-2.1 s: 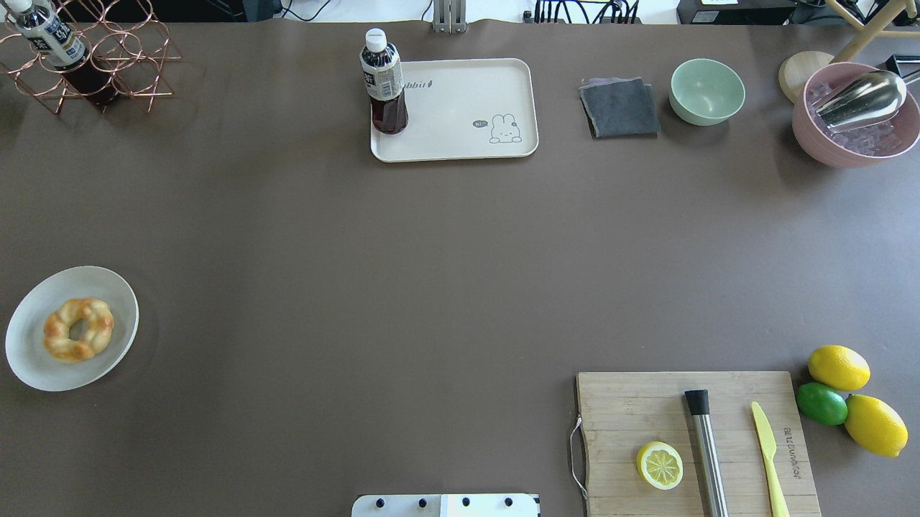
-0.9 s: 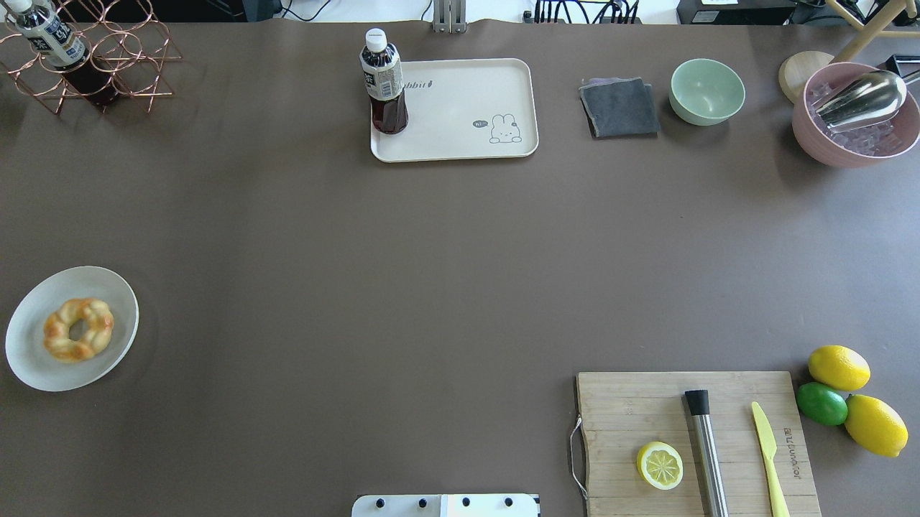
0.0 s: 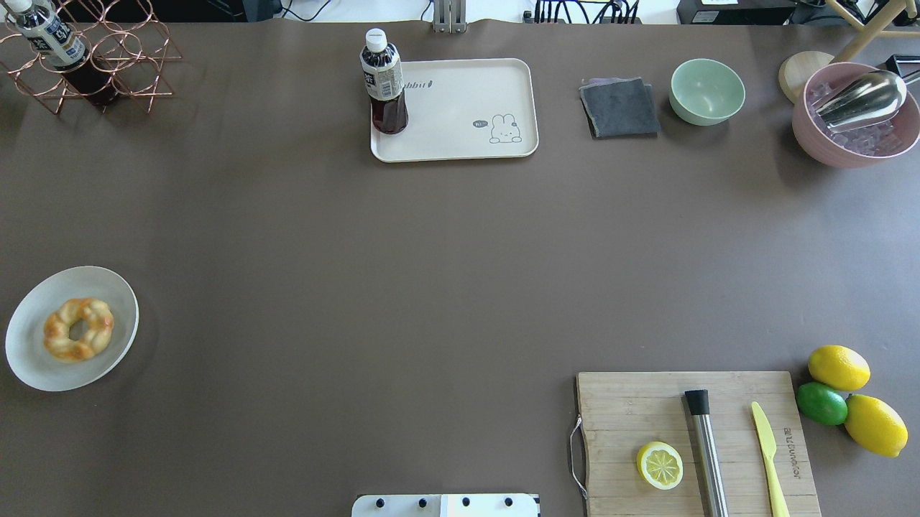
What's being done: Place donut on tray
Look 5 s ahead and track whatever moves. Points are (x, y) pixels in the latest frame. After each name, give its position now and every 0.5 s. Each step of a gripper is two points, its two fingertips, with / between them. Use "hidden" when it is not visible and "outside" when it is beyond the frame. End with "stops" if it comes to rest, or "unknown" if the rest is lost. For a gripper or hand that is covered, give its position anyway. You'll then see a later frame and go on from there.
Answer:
robot's left gripper: outside outside outside outside outside outside outside outside/(13, 296) outside/(25, 308) (5, 314)/(32, 315) (22, 315)/(26, 315)

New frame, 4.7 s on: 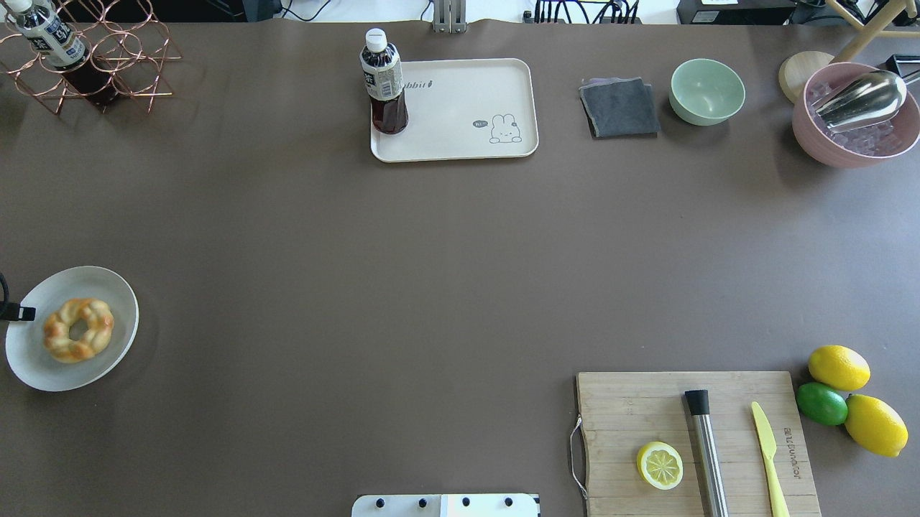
white round plate: (72, 329) (77, 325) (73, 315) (101, 276) (134, 234) (194, 209) (297, 209) (408, 223) (455, 219) (464, 216) (466, 216)
golden twisted donut: (78, 330) (84, 326) (80, 316) (108, 278) (142, 235) (199, 210) (295, 208) (403, 218) (447, 214) (456, 212) (458, 211)
robot's left gripper: (9, 314)/(33, 315) (25, 315)/(26, 315) (20, 311)/(21, 311) (17, 267)/(18, 267) (53, 224)/(54, 224) (128, 214)/(129, 213) (224, 218)/(226, 217) (339, 237)/(341, 236) (382, 233)/(384, 232) stops
robot's right gripper: outside outside outside outside outside (781, 124)/(833, 131) (657, 135)/(705, 145) (608, 152)/(661, 160) (565, 169)/(620, 176) (517, 195)/(574, 202) (512, 214)/(551, 218)

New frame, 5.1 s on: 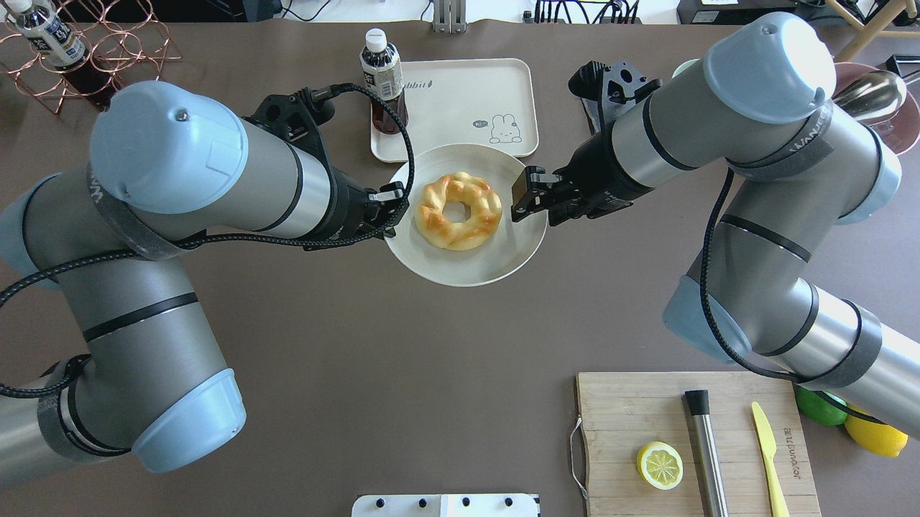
white round plate: (466, 215) (466, 215) (467, 215) (468, 212) (469, 208) (472, 205) (481, 205) (491, 202) (520, 152) (508, 108) (490, 80)
golden twisted donut: (459, 211) (459, 211) (460, 211) (460, 208) (461, 204) (463, 201) (474, 202) (485, 199) (516, 151) (503, 107) (487, 78)
robot's left gripper: (387, 231)/(389, 230) (386, 232)/(388, 231) (390, 230)/(392, 229) (391, 230)/(393, 229) (391, 228)/(397, 226) (365, 228)/(417, 207) (358, 226)/(420, 200) (347, 209)/(410, 184) (293, 179)/(357, 155) (195, 172)/(261, 160) (99, 155)/(168, 155)
robot's right gripper: (513, 214)/(549, 218) (521, 207)/(556, 211) (528, 205)/(547, 208) (537, 205)/(542, 206) (540, 203)/(542, 203) (543, 197)/(545, 198) (545, 201)/(547, 201) (557, 200)/(559, 200) (581, 155)/(582, 155) (574, 112)/(576, 112) (543, 88)/(544, 89)

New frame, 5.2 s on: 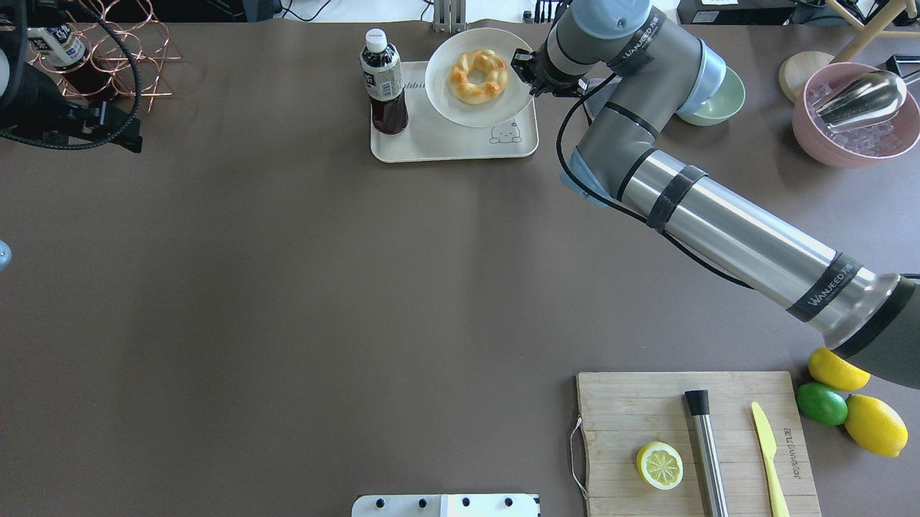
white round plate: (480, 78) (466, 92) (470, 94) (480, 93) stops
golden twisted donut: (479, 76) (465, 90) (468, 93) (477, 93) stops
robot's left gripper: (65, 140)/(134, 144) (32, 118)/(99, 126) (7, 119)/(73, 127) outside/(47, 137) outside/(2, 134) outside outside outside outside outside outside
robot's right gripper: (534, 89)/(536, 90) (519, 102)/(521, 102) (516, 104)/(518, 105) (525, 89)/(541, 96) (539, 82)/(587, 97) (680, 117)/(742, 113) (873, 168)/outside outside outside outside outside

